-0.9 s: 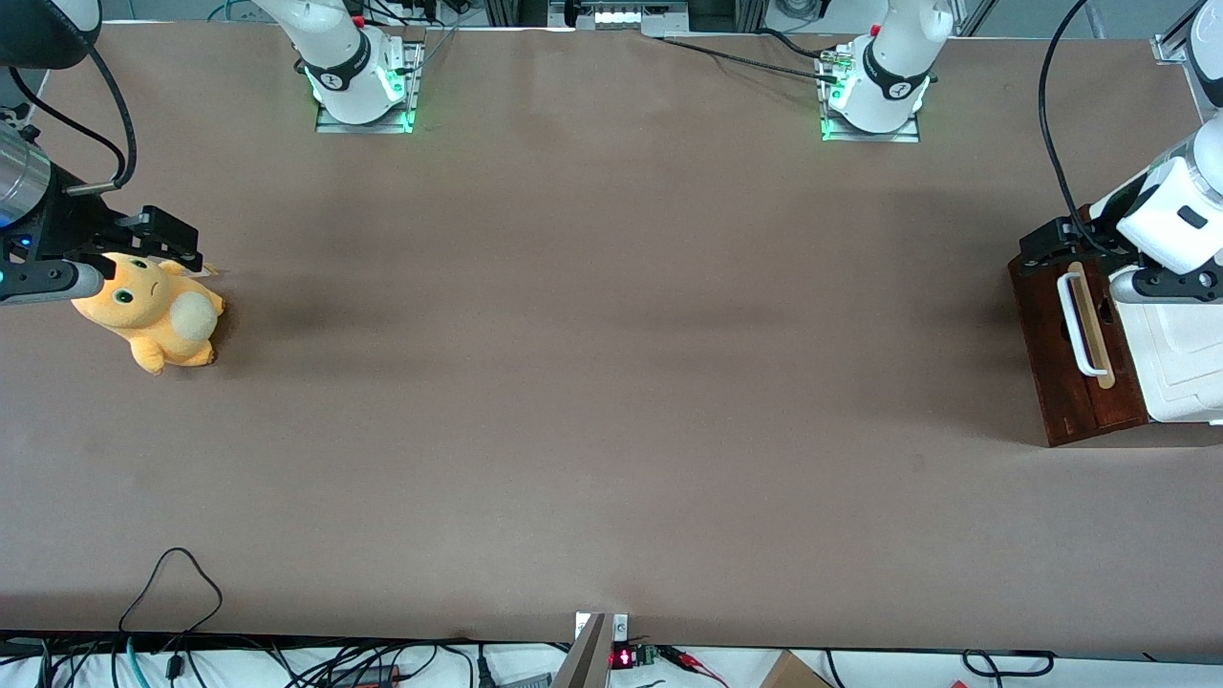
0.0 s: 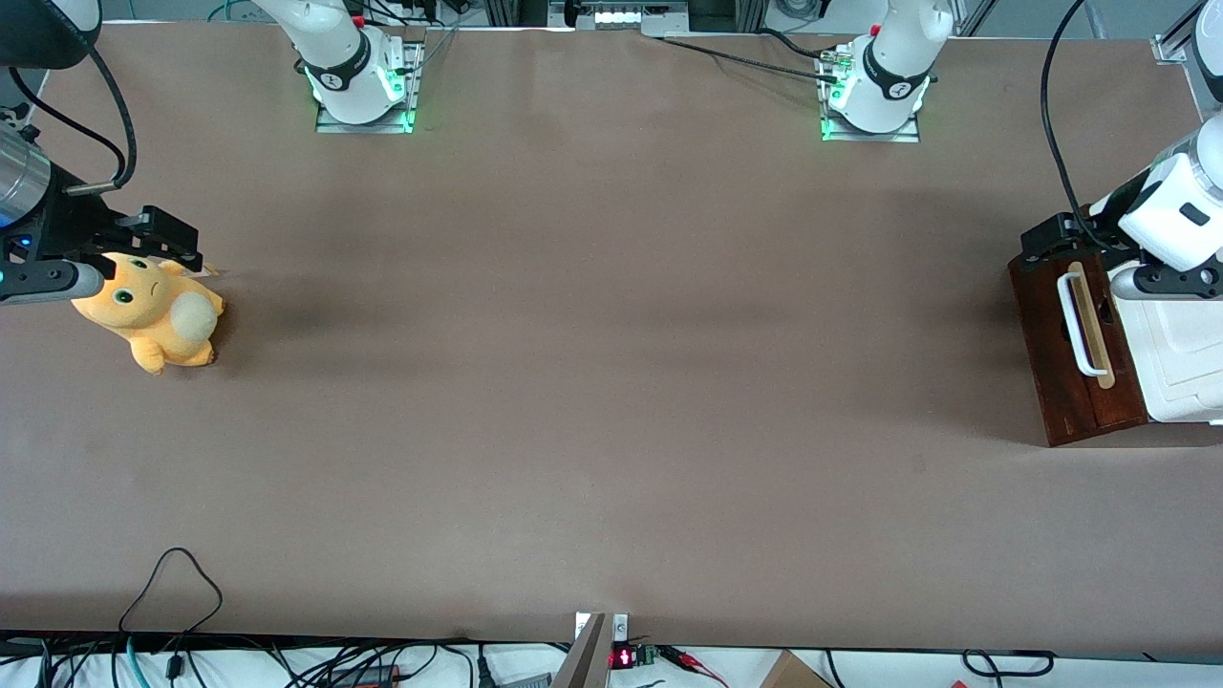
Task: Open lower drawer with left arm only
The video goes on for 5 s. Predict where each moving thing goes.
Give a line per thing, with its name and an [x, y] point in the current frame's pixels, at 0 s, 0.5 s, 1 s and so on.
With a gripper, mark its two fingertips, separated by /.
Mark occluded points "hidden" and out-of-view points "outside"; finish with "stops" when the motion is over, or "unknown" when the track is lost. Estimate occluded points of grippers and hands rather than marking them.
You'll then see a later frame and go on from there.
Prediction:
gripper: [1025, 264]/[1100, 265] [1024, 261]/[1099, 264] [1032, 260]/[1114, 266] [1033, 278]/[1120, 265] [1022, 300]/[1087, 276] [1026, 301]/[1071, 281] [1032, 312]/[1069, 294] [1048, 319]/[1079, 303] [1063, 324]/[1090, 310] [1074, 327]/[1095, 316] [1079, 327]/[1094, 320]

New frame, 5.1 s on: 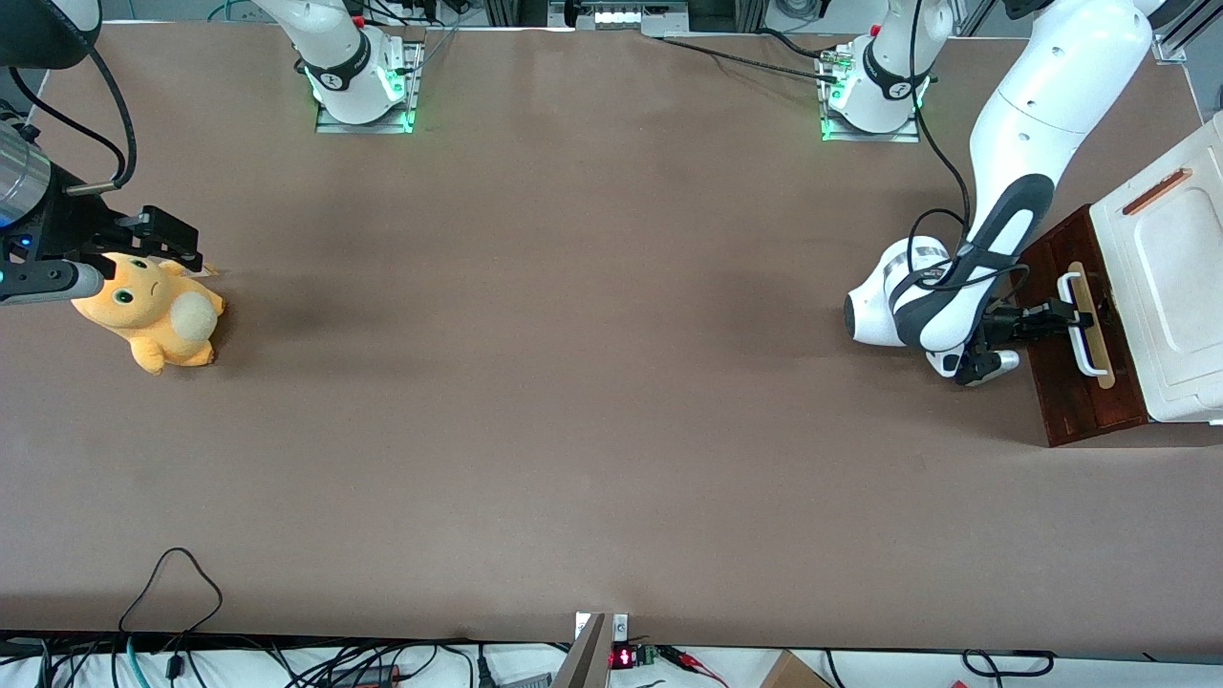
wooden lower drawer with white handle: [1131, 327] [1131, 327] [1131, 327] [1124, 327] [1106, 328] [1087, 328] [1071, 329] stops
gripper: [1079, 328]/[1094, 320] [1081, 327]/[1096, 320] [1087, 326]/[1094, 322] [1081, 327]/[1089, 323] [1047, 332]/[1054, 328] [1029, 334]/[1037, 330] [1021, 335]/[1028, 331] [980, 348]/[1006, 336] [964, 362]/[1017, 347] [972, 338]/[1047, 331] [999, 291]/[1079, 290]

